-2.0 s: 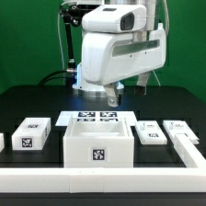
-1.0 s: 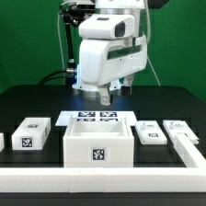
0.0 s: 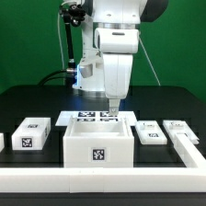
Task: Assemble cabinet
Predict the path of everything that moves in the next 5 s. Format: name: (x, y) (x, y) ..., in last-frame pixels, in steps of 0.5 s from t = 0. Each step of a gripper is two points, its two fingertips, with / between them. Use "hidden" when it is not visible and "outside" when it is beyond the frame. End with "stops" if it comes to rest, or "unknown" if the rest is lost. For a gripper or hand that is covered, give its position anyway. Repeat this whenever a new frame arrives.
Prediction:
white open cabinet body: (99, 144) (99, 144) (99, 144) (99, 143) (101, 143) (103, 145) (134, 151) (156, 154) stops
gripper: (113, 113)/(111, 104) (112, 127)/(110, 116) (112, 132)/(111, 121) (111, 127)/(111, 126) (111, 127)/(111, 126) (115, 128)/(115, 127) (145, 134)/(144, 133) (161, 136)/(161, 136) (161, 136)/(161, 136) (164, 143)/(157, 131) (164, 143)/(157, 130)

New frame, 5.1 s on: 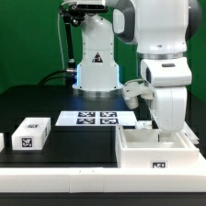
white cabinet door with handle: (181, 132) (181, 132) (181, 132) (181, 132) (181, 132) (181, 132) (180, 130) (177, 126) (170, 120) (157, 110) (155, 113)
gripper: (164, 143)/(157, 130) (164, 113)/(158, 104) (185, 106)/(176, 98) (184, 113)/(175, 104) (184, 127)/(177, 116) (181, 132)/(176, 122) (179, 127)/(178, 126) (179, 127)/(178, 126) (167, 112)/(167, 111) (155, 105)/(154, 104) (153, 108)/(153, 107)

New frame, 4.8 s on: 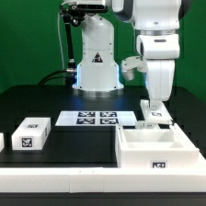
white cabinet door with handle: (156, 112) (154, 113) (154, 115) (156, 116) (156, 117) (159, 120) (163, 129) (162, 132) (169, 138) (170, 140) (170, 140)
gripper: (154, 107)/(154, 106) (153, 108)/(152, 107) (152, 110)/(151, 109) (154, 111)/(154, 110) (156, 111)/(155, 110) (156, 114)/(156, 113) (160, 124)/(159, 122) (159, 126)/(158, 125) (165, 132)/(165, 131) (166, 134)/(165, 133) (168, 124)/(165, 119)

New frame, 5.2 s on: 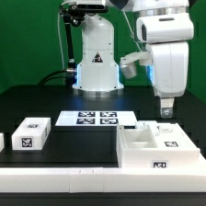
gripper: (166, 115)/(161, 108) (164, 117)/(158, 107) (164, 118)/(158, 108) (161, 107)/(155, 99) (159, 109)/(156, 101) (159, 112)/(158, 104) (156, 118)/(153, 111) (153, 126)/(151, 117) (153, 131)/(152, 122) (152, 127)/(152, 126) (152, 127)/(152, 126)

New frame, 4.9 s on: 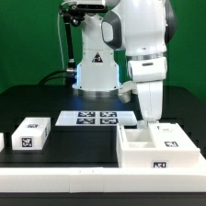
white cabinet door with handle: (151, 132) (143, 123) (133, 113) (132, 114) (133, 114) (134, 114) (135, 114) (134, 114) (133, 115) (131, 115) (133, 118)
gripper: (152, 127)/(152, 126) (145, 117)/(145, 116) (136, 107)/(136, 106) (135, 108)/(134, 107) (128, 112)/(128, 111) (127, 113)/(127, 112) (135, 109)/(135, 108) (135, 110)/(135, 109) (135, 110)/(135, 109) (132, 110)/(132, 109) (134, 113)/(134, 112)

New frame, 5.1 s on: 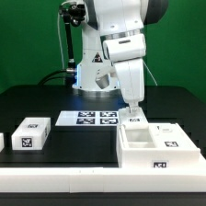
white cabinet door with handle: (133, 118) (133, 118) (137, 125) (137, 128) (139, 135) (140, 140) stops
gripper: (134, 113)/(134, 112) (134, 113)/(134, 112) (138, 119)/(138, 118) (137, 120)/(137, 119) (140, 130)/(139, 129) (141, 133)/(140, 131) (141, 133)/(140, 131) (141, 123)/(137, 112) (141, 124)/(137, 113) (149, 111)/(151, 104) (148, 111)/(158, 103)

